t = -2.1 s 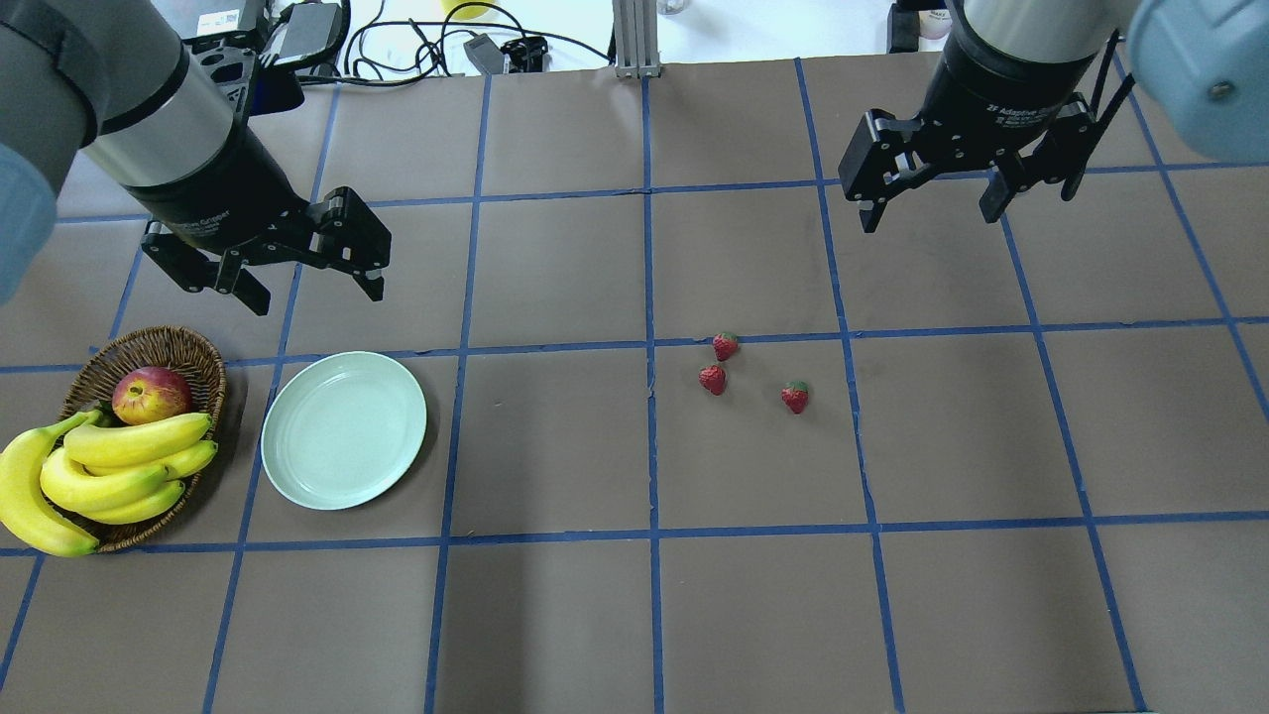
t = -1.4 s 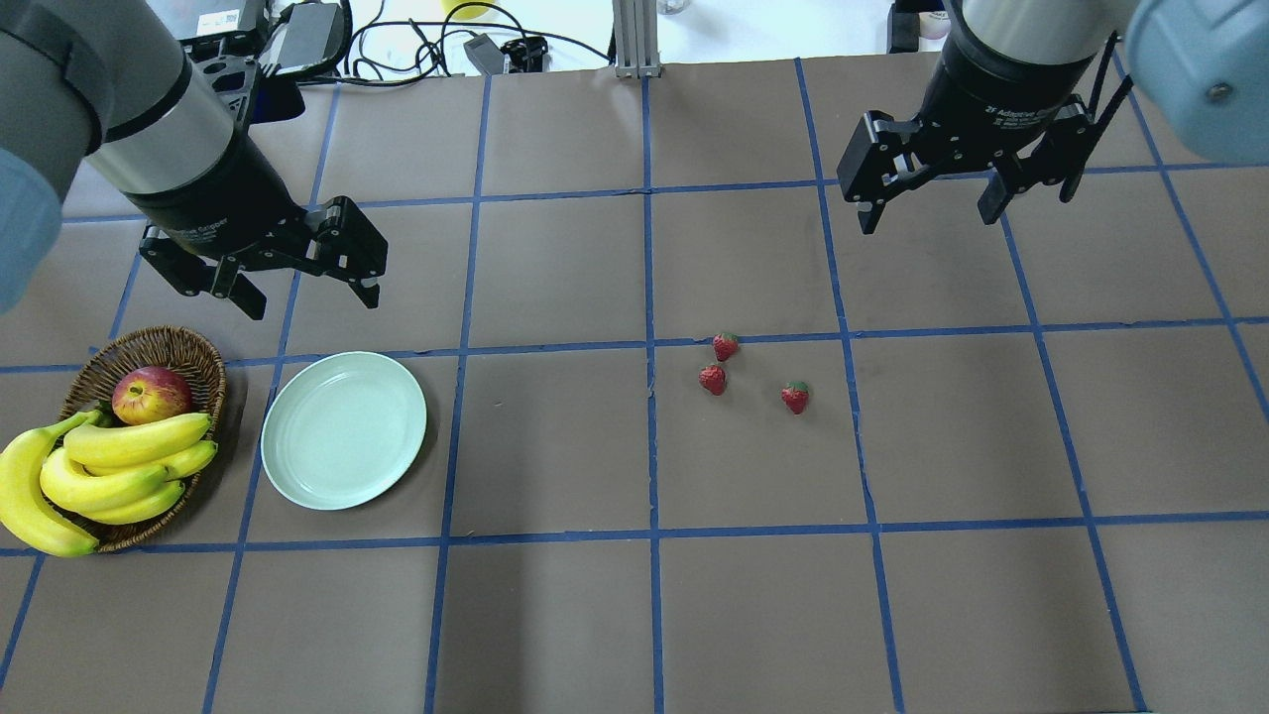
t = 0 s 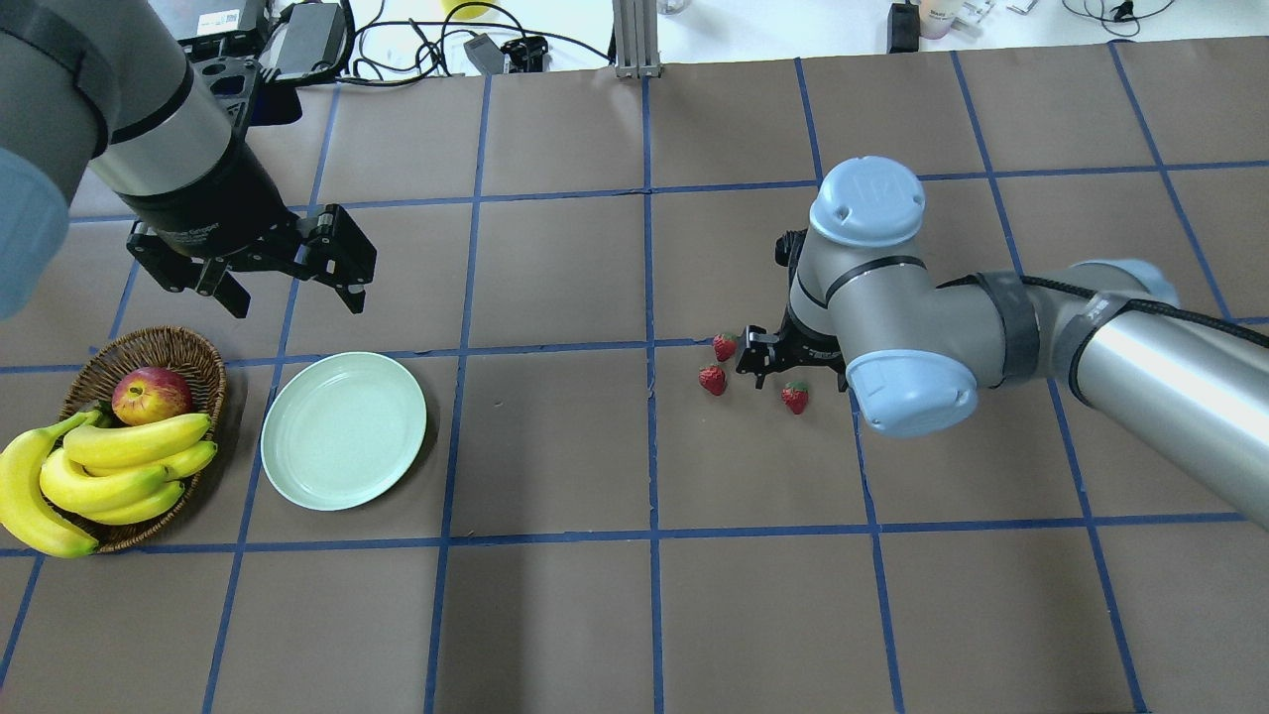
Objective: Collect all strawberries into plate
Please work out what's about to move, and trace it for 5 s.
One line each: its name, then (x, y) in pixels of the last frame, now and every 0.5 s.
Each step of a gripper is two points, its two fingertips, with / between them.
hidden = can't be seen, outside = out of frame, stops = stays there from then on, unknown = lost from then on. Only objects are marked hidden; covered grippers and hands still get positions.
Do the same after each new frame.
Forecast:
red strawberry: (795, 397) (795, 397) (795, 397) (795, 395) (768, 389) (679, 400) (624, 413) (613, 409) stops
robot's right gripper: (763, 379)/(839, 383) (762, 391)/(830, 395) (773, 401)/(819, 404) (785, 402)/(810, 404) (764, 390)/(788, 393) (664, 401)/(688, 407) (608, 415)/(632, 420) (601, 412)/(649, 421) (603, 384)/(674, 396) (678, 335)/(747, 349) (697, 340)/(759, 353)

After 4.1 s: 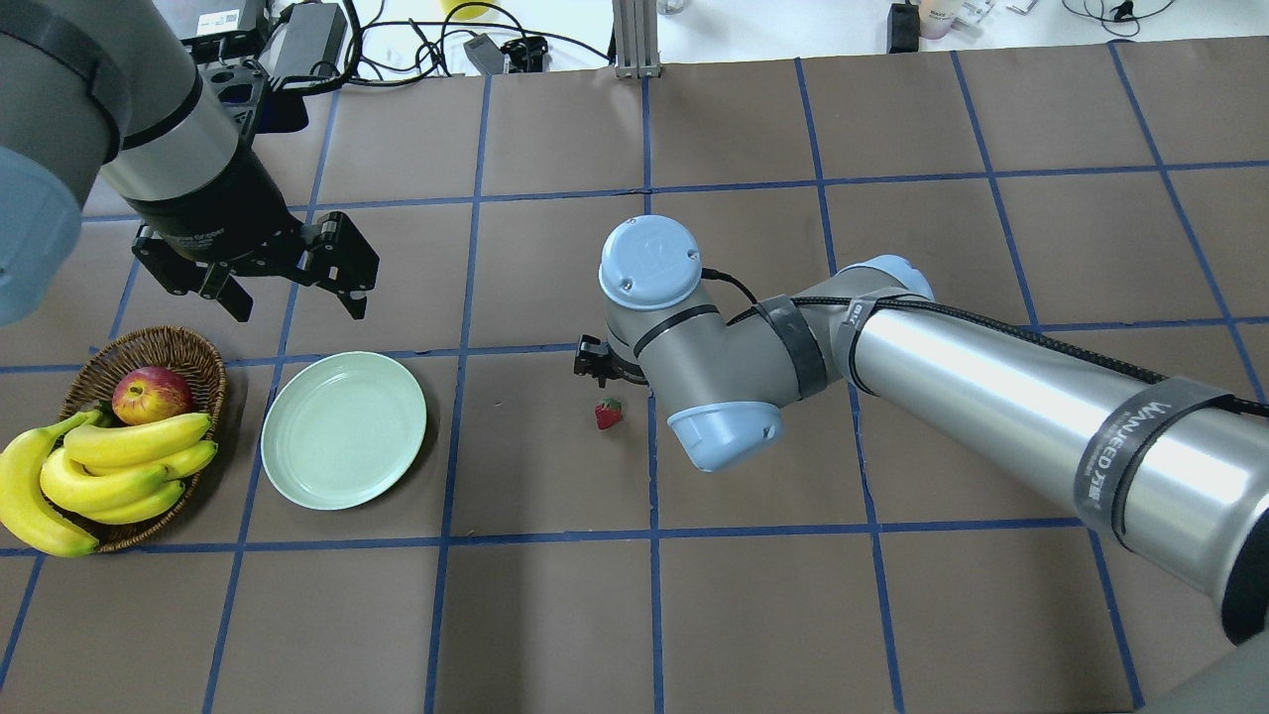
red strawberry: hidden hidden hidden (724, 346) (708, 337) (652, 337) (584, 382) (561, 409) stops
robot's right gripper: (609, 379)/(679, 391) (683, 332)/(752, 347) (698, 341)/(759, 355) (707, 351)/(748, 360) (711, 336)/(734, 341) (637, 342)/(661, 346) (560, 396)/(584, 397) (548, 413)/(575, 414) (523, 404)/(595, 407) (551, 376)/(627, 378) (642, 374)/(715, 375)

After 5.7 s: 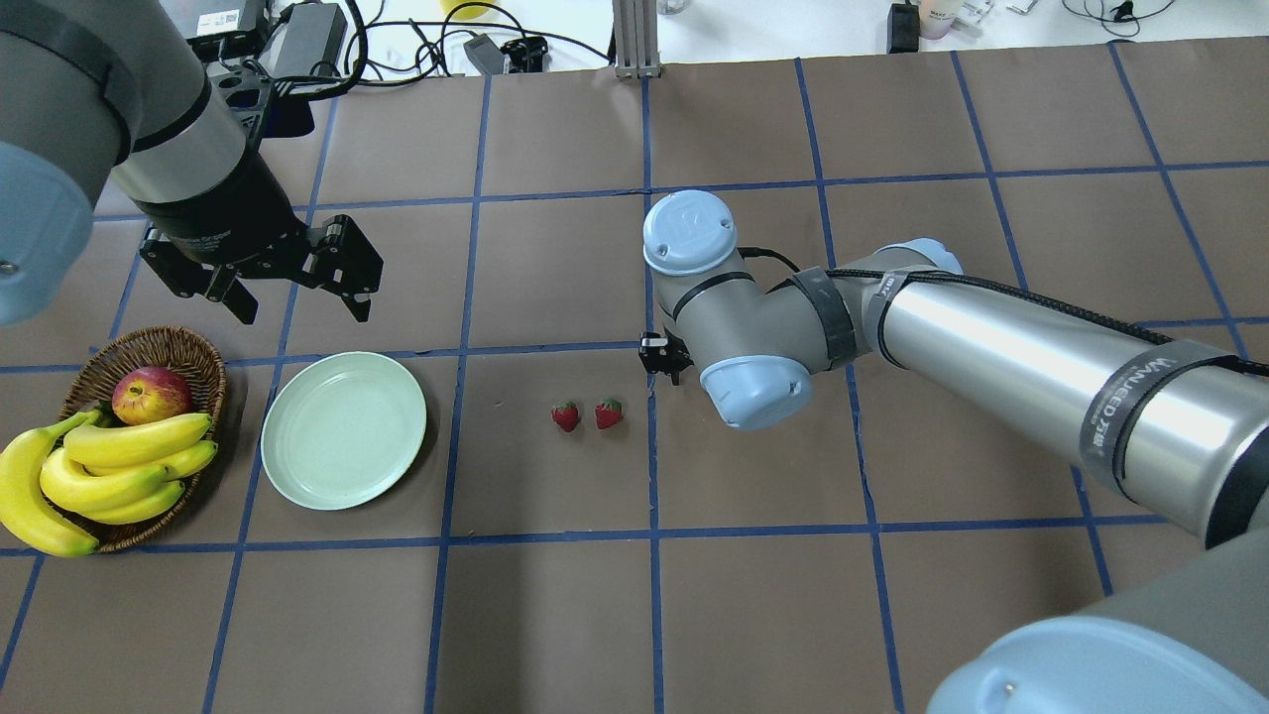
red strawberry: hidden hidden hidden (611, 361) hidden hidden hidden (523, 424) stops
robot's left gripper: (258, 316)/(363, 313) (259, 317)/(363, 314) (258, 316)/(363, 313) (259, 317)/(363, 314) (259, 317)/(363, 314) (259, 317)/(363, 314) (258, 317)/(363, 314) (258, 317)/(362, 314) (260, 321)/(364, 318) (266, 325)/(369, 323) (284, 325)/(383, 321)
robot's right gripper: (679, 376)/(737, 378) (700, 378)/(725, 378) (655, 359)/(680, 363) (560, 361)/(586, 365) (523, 396)/(549, 398) (514, 415)/(539, 416) (503, 413)/(546, 415) (493, 398)/(570, 399) (590, 313)/(673, 314) (683, 222)/(778, 228) (704, 176)/(808, 182)

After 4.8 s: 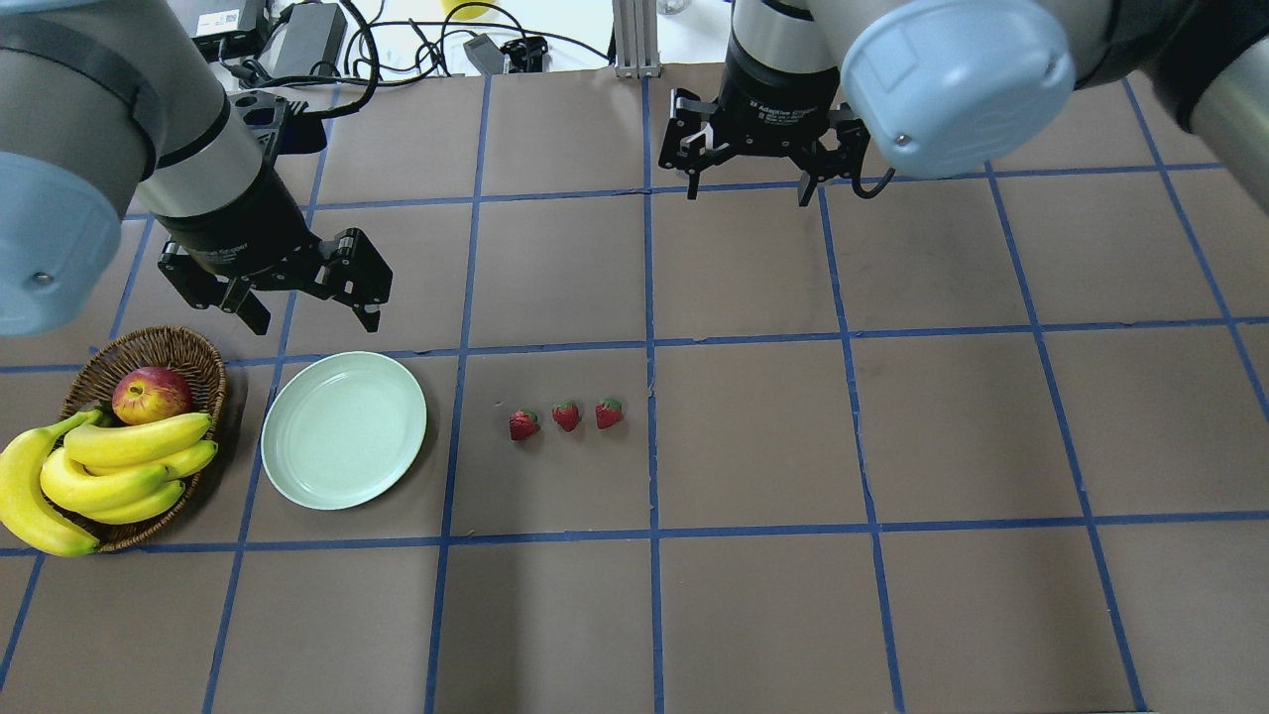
red strawberry: (523, 424) (523, 424) (523, 424) (523, 424) (523, 424) (523, 424) (520, 426) (509, 408) (448, 408) (370, 416) (307, 423)
robot's left gripper: (271, 327)/(372, 324) (317, 349)/(410, 342) (392, 385)/(476, 382) (431, 423)/(507, 422) (467, 424)/(535, 425) (481, 421)/(545, 426) (501, 430)/(534, 434) (506, 420)/(529, 422) (426, 393)/(451, 396) (306, 401)/(331, 403) (280, 417)/(335, 416)
robot's right gripper: (696, 191)/(797, 198) (730, 171)/(837, 171) (825, 159)/(935, 154) (864, 191)/(977, 188) (858, 181)/(970, 179) stops

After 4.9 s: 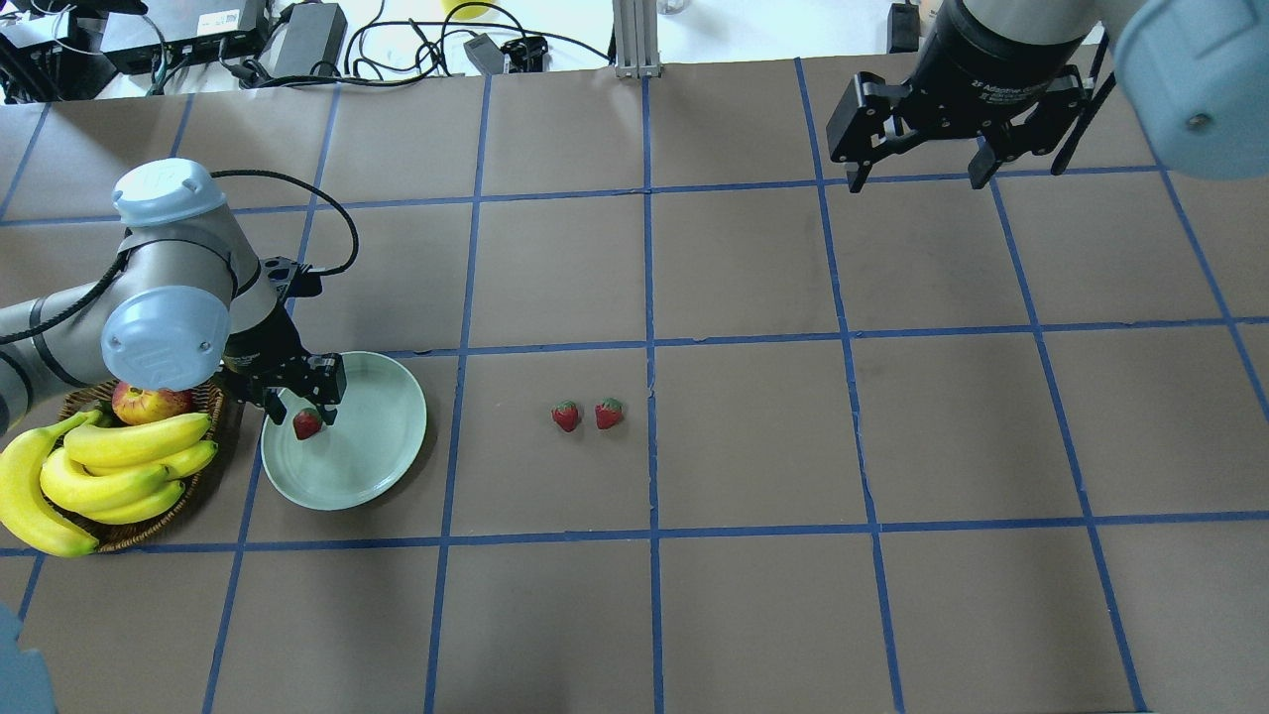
red strawberry: (565, 416) (565, 416) (565, 416) (565, 416) (565, 416) (561, 418) (549, 406) (497, 383) (421, 363) (379, 373) (338, 383)
robot's left gripper: (287, 418)/(327, 418) (334, 381)/(406, 377) (435, 372)/(509, 362) (492, 397)/(562, 375) (509, 419)/(575, 395) (525, 429)/(583, 407) (544, 416)/(567, 408) (494, 389)/(518, 383) (403, 363)/(428, 358) (347, 389)/(374, 386) (327, 397)/(395, 390)

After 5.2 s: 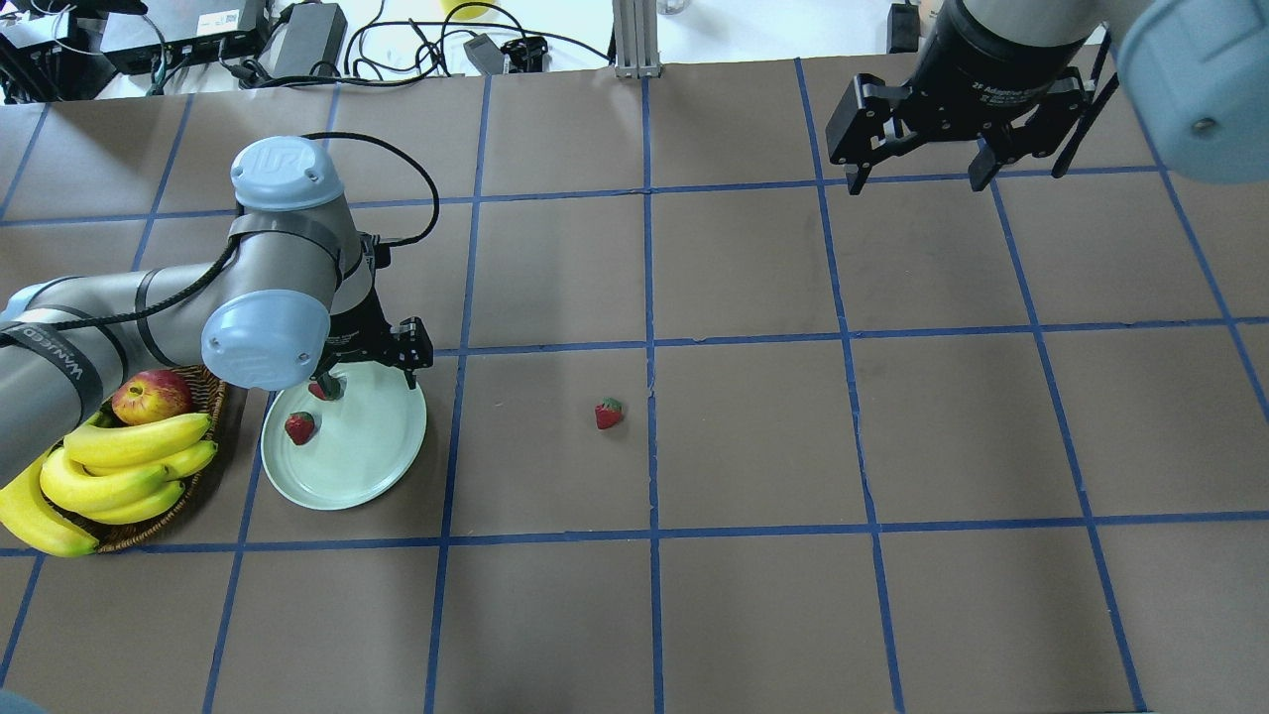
red strawberry: (609, 413) (609, 413) (609, 413) (609, 413) (608, 413) (603, 414) (585, 391) (523, 378) (431, 381) (344, 383) (355, 393)
robot's left gripper: (333, 389)/(410, 383) (435, 367)/(511, 360) (515, 373)/(590, 363) (533, 384)/(606, 374) (553, 411)/(623, 403) (576, 422)/(624, 414) (583, 400)/(607, 396) (509, 375)/(533, 373) (400, 366)/(426, 363) (333, 389)/(359, 387) (310, 395)/(370, 393)

